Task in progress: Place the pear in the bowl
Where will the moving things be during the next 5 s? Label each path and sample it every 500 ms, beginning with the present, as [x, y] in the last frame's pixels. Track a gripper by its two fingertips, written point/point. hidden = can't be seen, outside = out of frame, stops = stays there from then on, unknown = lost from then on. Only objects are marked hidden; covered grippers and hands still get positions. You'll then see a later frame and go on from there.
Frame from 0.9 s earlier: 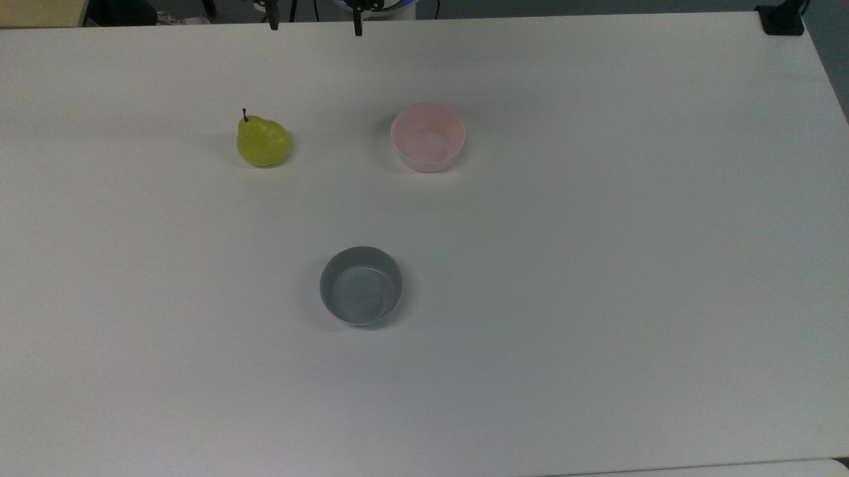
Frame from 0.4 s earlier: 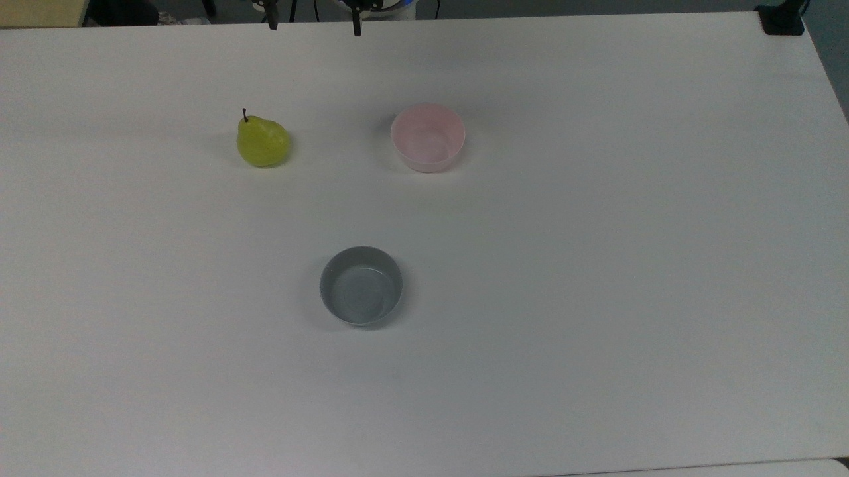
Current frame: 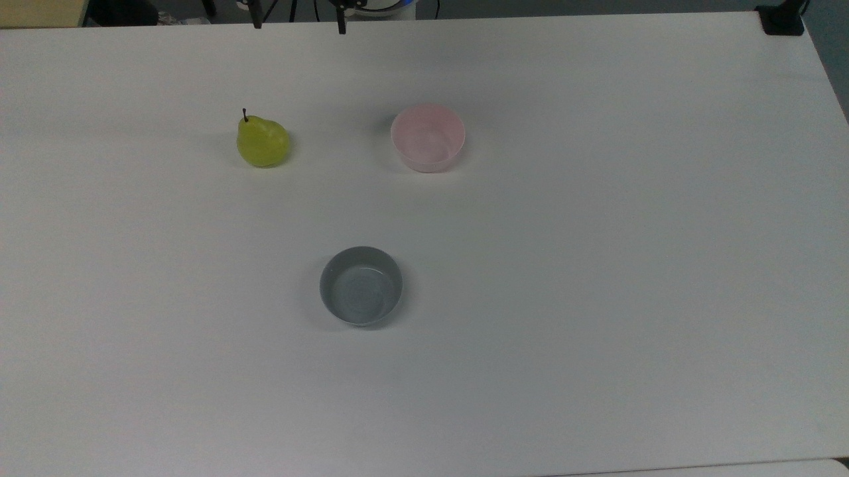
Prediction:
green pear: [263, 142] [263, 142] [263, 142] [263, 142] [263, 142] [262, 142] [259, 141] [242, 125] [261, 104] [354, 105] [426, 90]
gripper: [264, 24]/[340, 28] [219, 24]/[292, 22] [221, 70]/[286, 67] [231, 100]/[290, 96] [232, 128]/[287, 123] [237, 143]/[291, 138] [240, 144]/[288, 139] [221, 128]/[274, 125] [224, 100]/[284, 96] [326, 105]/[385, 100] [419, 91]/[473, 85]

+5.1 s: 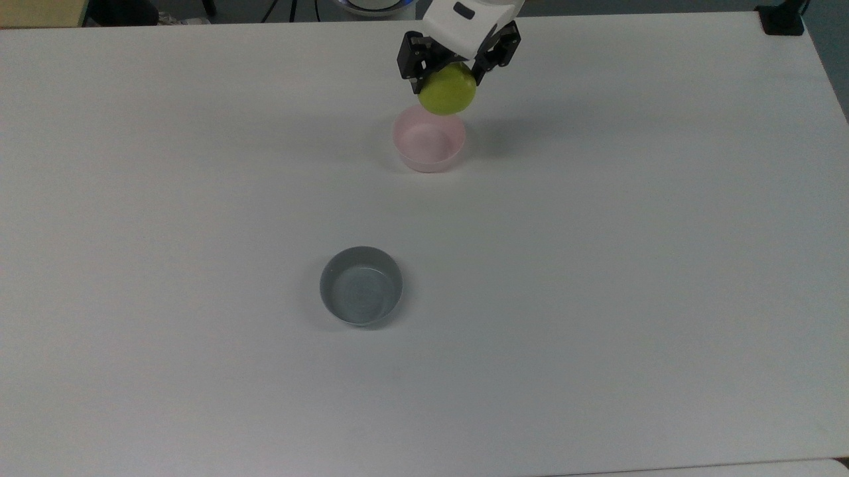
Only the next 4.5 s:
green pear: [447, 86] [438, 108] [433, 120] [424, 126] [424, 127] [421, 137] stops
gripper: [419, 87]/[472, 81] [414, 110]/[462, 103] [412, 124]/[458, 116] [404, 130]/[450, 123] [404, 130]/[450, 123] [402, 130]/[453, 122] [402, 128]/[455, 120] [381, 94]/[443, 91] [325, 49]/[398, 52] [303, 37]/[377, 43]

